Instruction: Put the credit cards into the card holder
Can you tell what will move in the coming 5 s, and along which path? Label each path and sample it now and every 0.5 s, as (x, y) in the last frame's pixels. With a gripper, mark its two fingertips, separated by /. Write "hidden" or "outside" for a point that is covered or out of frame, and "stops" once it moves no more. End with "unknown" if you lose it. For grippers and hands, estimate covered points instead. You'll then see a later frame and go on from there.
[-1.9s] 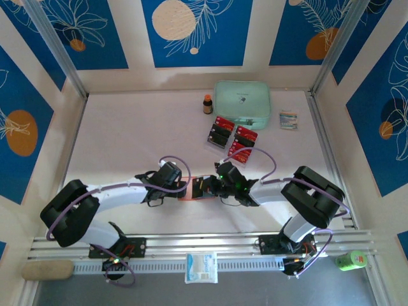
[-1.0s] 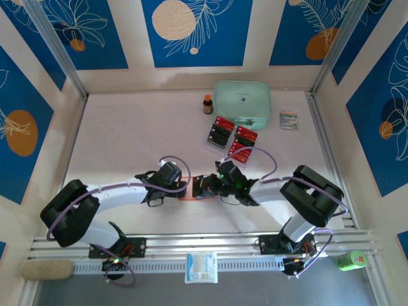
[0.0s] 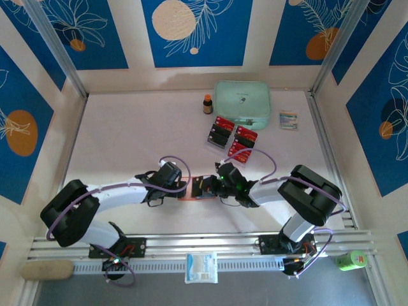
black credit card: (198, 187) (198, 187) (198, 187) (198, 187) (198, 187) (191, 188) stops
robot's right gripper: (202, 185)/(202, 185) (202, 186)/(203, 186) (201, 186)/(202, 186) (198, 181)/(208, 184) (202, 180)/(205, 181) (196, 185)/(197, 185) (196, 183)/(197, 183) (196, 186)/(197, 186) (194, 185)/(194, 185) (208, 180)/(220, 181) (219, 185)/(223, 185)

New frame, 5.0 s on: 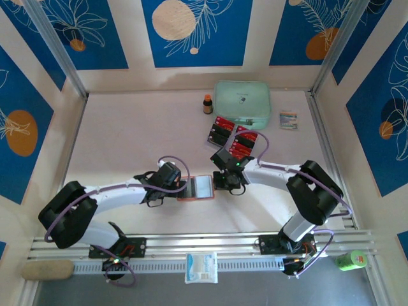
orange card holder: (196, 187) (203, 185) stops
black credit card: (189, 187) (195, 185) (198, 185) (197, 185) (197, 185) stops
robot's right gripper: (219, 185)/(223, 185) (227, 183)/(227, 183) (225, 181)/(230, 181) (210, 179)/(210, 179) (204, 183)/(204, 183) (202, 185)/(202, 185) (200, 185)/(201, 185) (201, 184)/(201, 184) (202, 181)/(202, 181) (204, 177)/(204, 177) (201, 180)/(202, 180)

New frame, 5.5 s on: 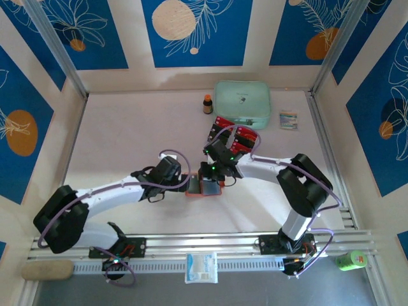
robot's left gripper: (163, 178)/(184, 181) (170, 172)/(192, 174) (190, 176)/(210, 178) (188, 180)/(208, 183) (185, 181)/(205, 186) (185, 182)/(202, 186) (186, 182)/(201, 186) (187, 182)/(200, 186) (186, 182)/(200, 186) (182, 174)/(203, 179) (166, 172)/(188, 174)
robot's right gripper: (201, 177)/(202, 177) (213, 173)/(213, 173) (215, 174)/(215, 174) (214, 176)/(214, 176) (211, 180)/(212, 180) (211, 176)/(213, 177) (210, 175)/(214, 177) (207, 176)/(213, 179) (205, 177)/(211, 179) (204, 176)/(209, 178) (192, 173)/(200, 176)

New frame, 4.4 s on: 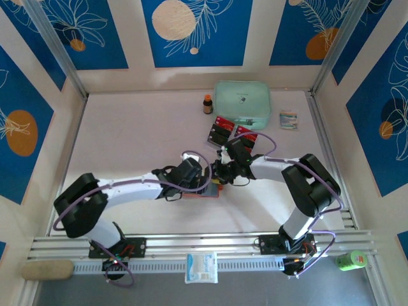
robot's left gripper: (183, 177)/(203, 182) (169, 172)/(191, 174) (161, 176)/(183, 178) (165, 182)/(187, 185) (166, 184)/(187, 187) (166, 184)/(187, 187) (167, 183)/(188, 186) (167, 183)/(188, 187) (167, 182)/(188, 185) (166, 179)/(188, 182) (167, 176)/(189, 178)
robot's right gripper: (205, 176)/(210, 179) (195, 173)/(203, 176) (188, 175)/(196, 179) (188, 175)/(196, 179) (200, 169)/(210, 172) (220, 184)/(228, 185) (230, 185)/(230, 185) (229, 180)/(235, 181) (213, 175)/(213, 176) (203, 178)/(204, 178) (205, 155)/(215, 156)

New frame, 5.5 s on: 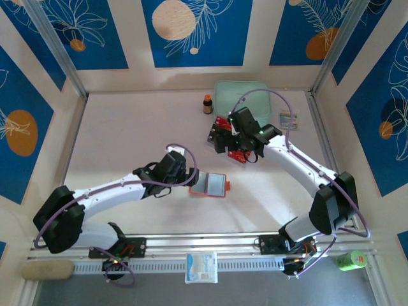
red credit card: (238, 156) (238, 156) (238, 156) (238, 156) (237, 156) (235, 157) (234, 160) (228, 161) (223, 168) (218, 177) (216, 177)
robot's right gripper: (221, 144)/(244, 140) (227, 147)/(245, 143) (232, 152)/(241, 148) (236, 153)/(242, 149) (236, 154)/(241, 150) (237, 153)/(237, 152) (233, 153)/(233, 153) (228, 143)/(229, 143) (227, 169)/(228, 169) (223, 175)/(223, 175) (222, 174)/(222, 175)

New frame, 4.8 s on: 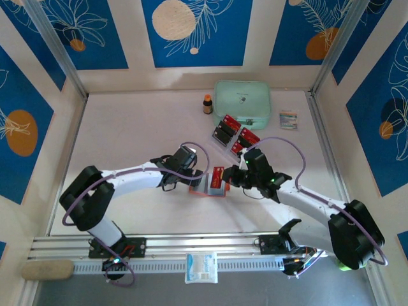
red credit card: (217, 177) (215, 176) (213, 176) (212, 176) (211, 178) (210, 180) (210, 180) (209, 181) (209, 183) stops
robot's right gripper: (223, 175)/(223, 175) (221, 174)/(221, 174) (219, 174)/(219, 174) (218, 175)/(218, 175) (217, 176)/(217, 176) (216, 177)/(216, 177) (215, 177)/(216, 177) (215, 179)/(215, 179) (214, 181)/(215, 181) stops

